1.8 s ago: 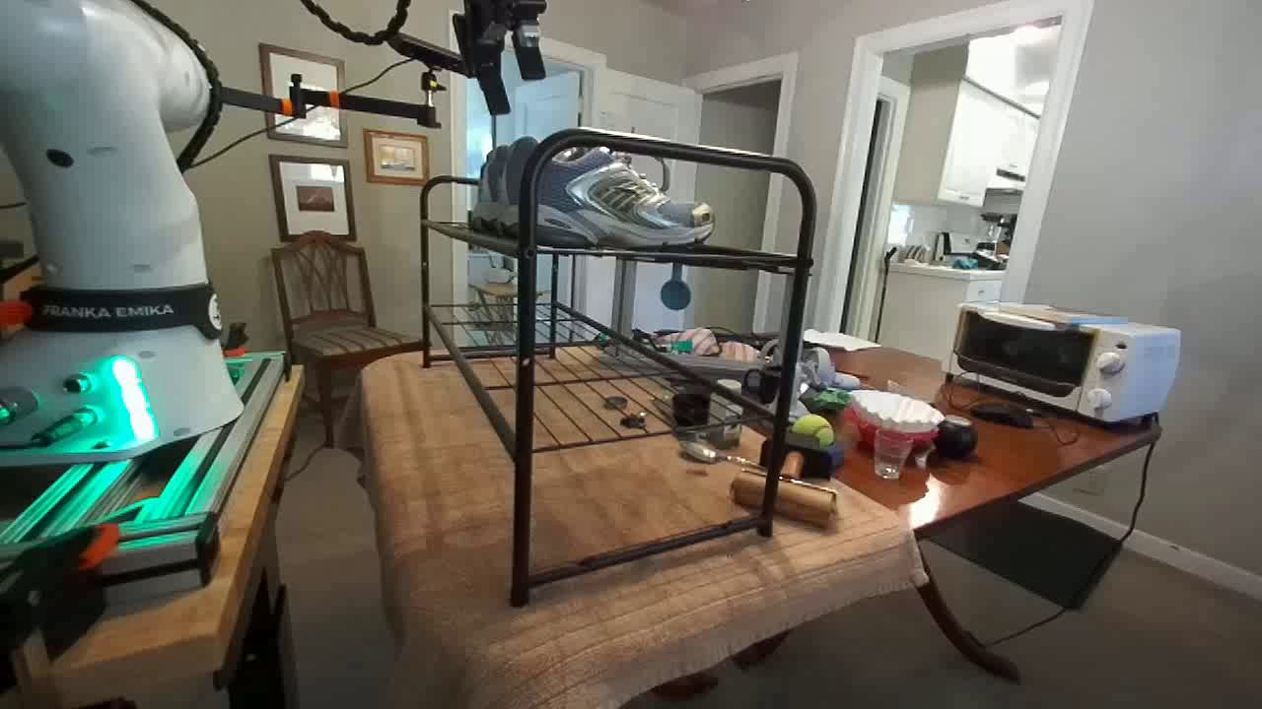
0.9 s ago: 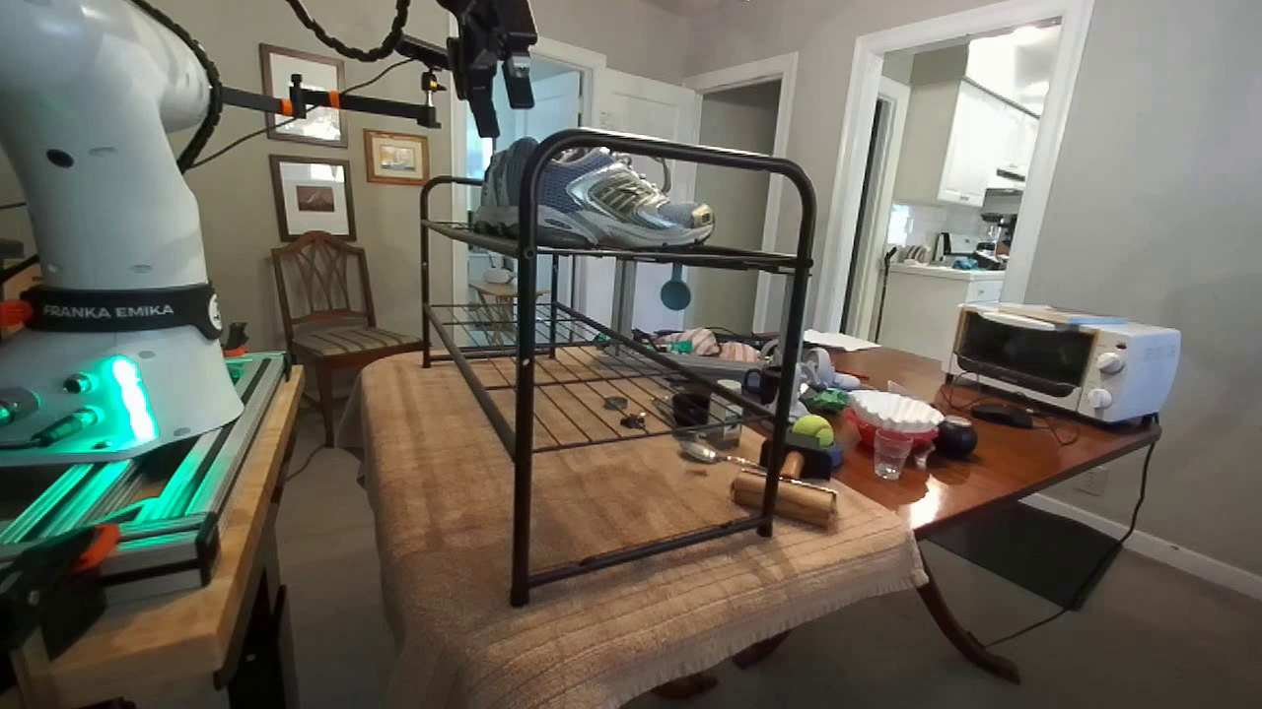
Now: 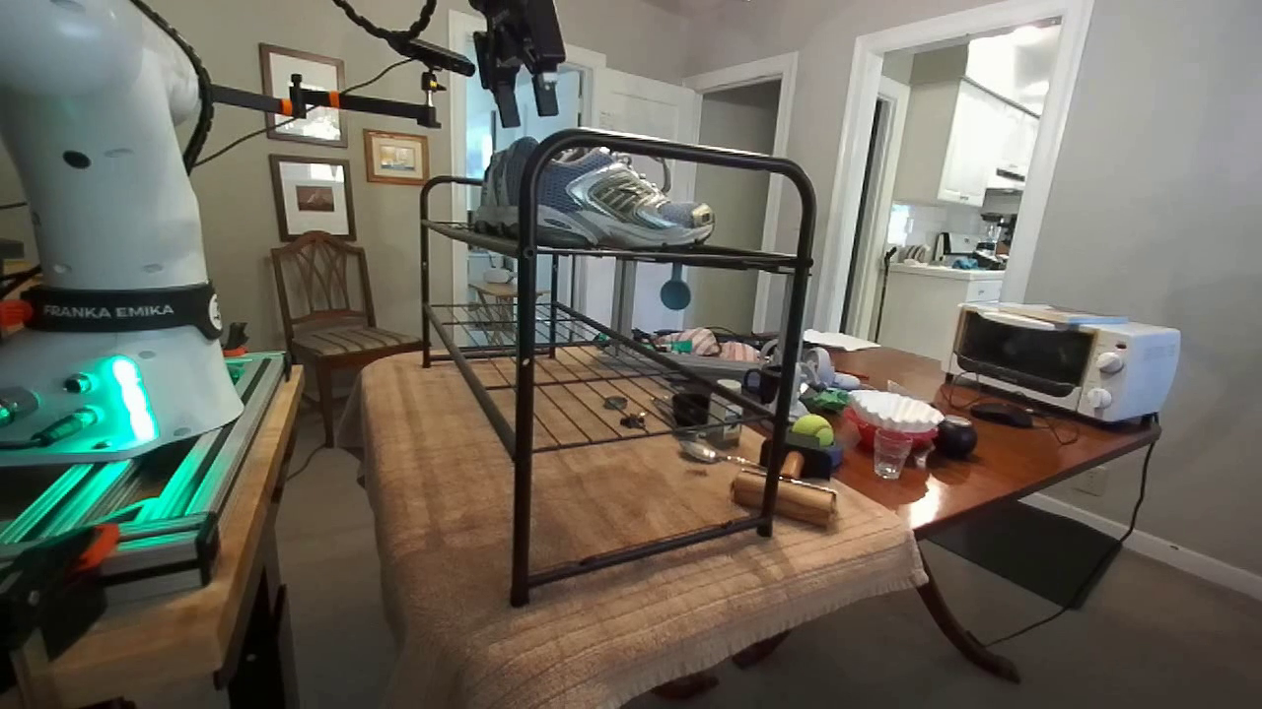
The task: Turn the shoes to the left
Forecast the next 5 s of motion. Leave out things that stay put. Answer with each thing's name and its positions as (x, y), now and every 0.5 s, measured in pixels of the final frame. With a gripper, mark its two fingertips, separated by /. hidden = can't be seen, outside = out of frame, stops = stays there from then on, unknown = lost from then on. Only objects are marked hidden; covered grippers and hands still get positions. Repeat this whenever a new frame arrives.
gripper: (549, 118)/(513, 130) (559, 145)/(520, 151) (579, 162)/(539, 166) (593, 184)/(560, 187) (586, 183)/(567, 184) (564, 176)/(544, 177) (567, 177)/(547, 178) (573, 181)/(554, 182) (590, 173)/(544, 174) (602, 144)/(544, 152) (606, 111)/(553, 128)

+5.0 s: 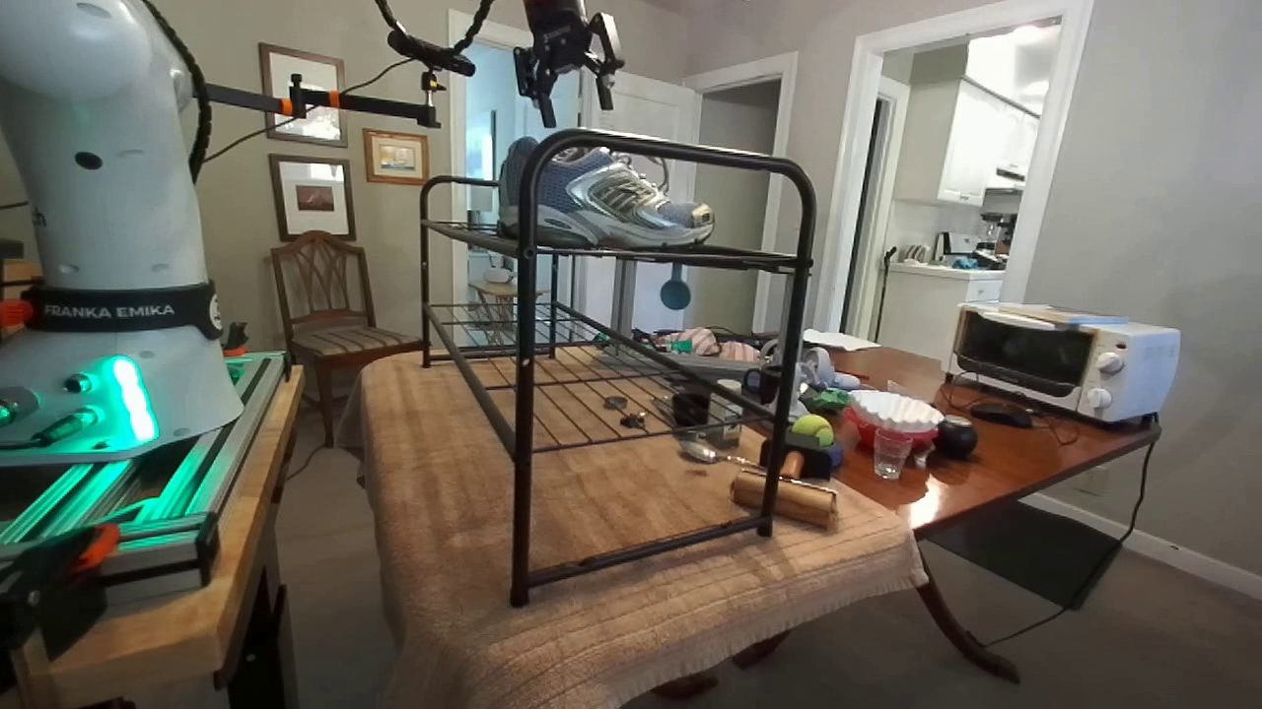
blue and silver sneaker: (599, 199) (599, 199) (599, 199) (599, 199) (600, 200) (604, 198) (615, 181) (625, 174) (635, 167) (642, 165) (636, 183)
gripper: (606, 111)/(553, 128) (590, 88)/(551, 115) (582, 100)/(557, 126) (606, 127)/(577, 145) (604, 160)/(574, 169) (602, 174)/(583, 179) (619, 159)/(603, 162) (650, 131)/(629, 137) (659, 136)/(636, 140) (645, 149)/(623, 152) (633, 171)/(613, 173)

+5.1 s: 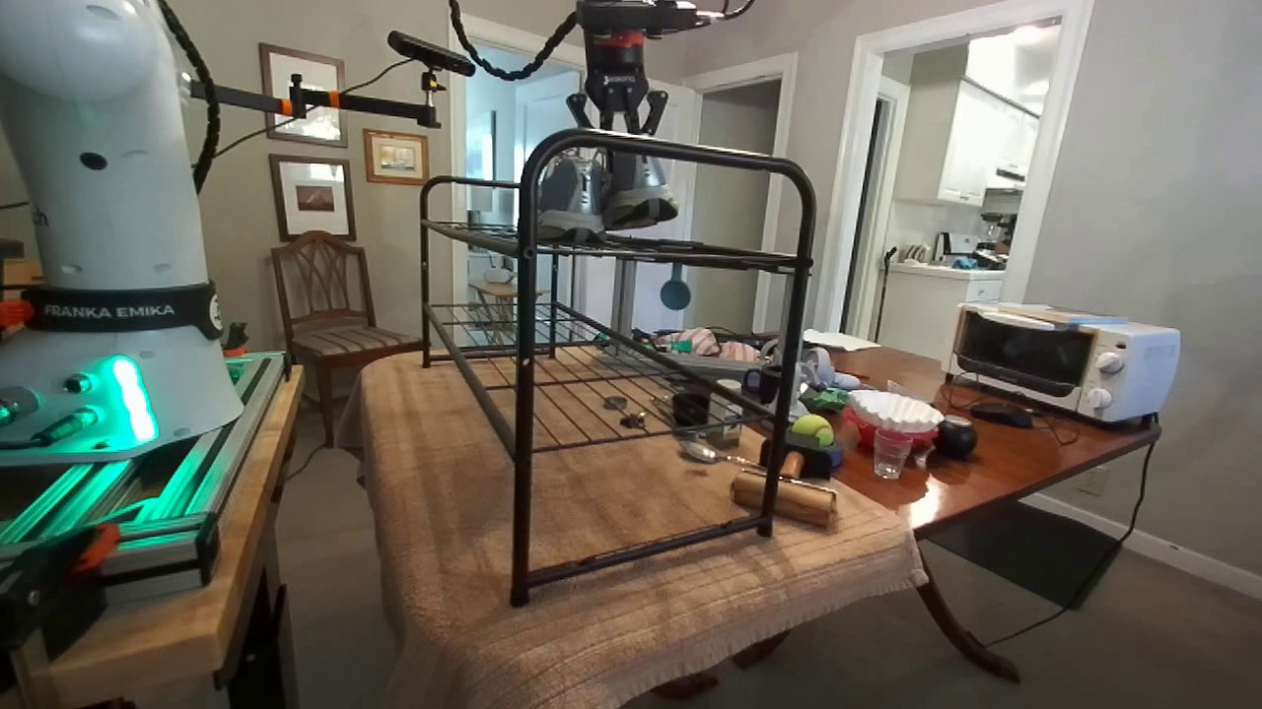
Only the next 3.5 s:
gripper: (632, 172)/(612, 174) (626, 178)/(606, 179) (628, 178)/(598, 180) (644, 162)/(590, 168) (658, 133)/(600, 144) (633, 104)/(577, 123) (587, 83)/(547, 106) (558, 70)/(528, 92)

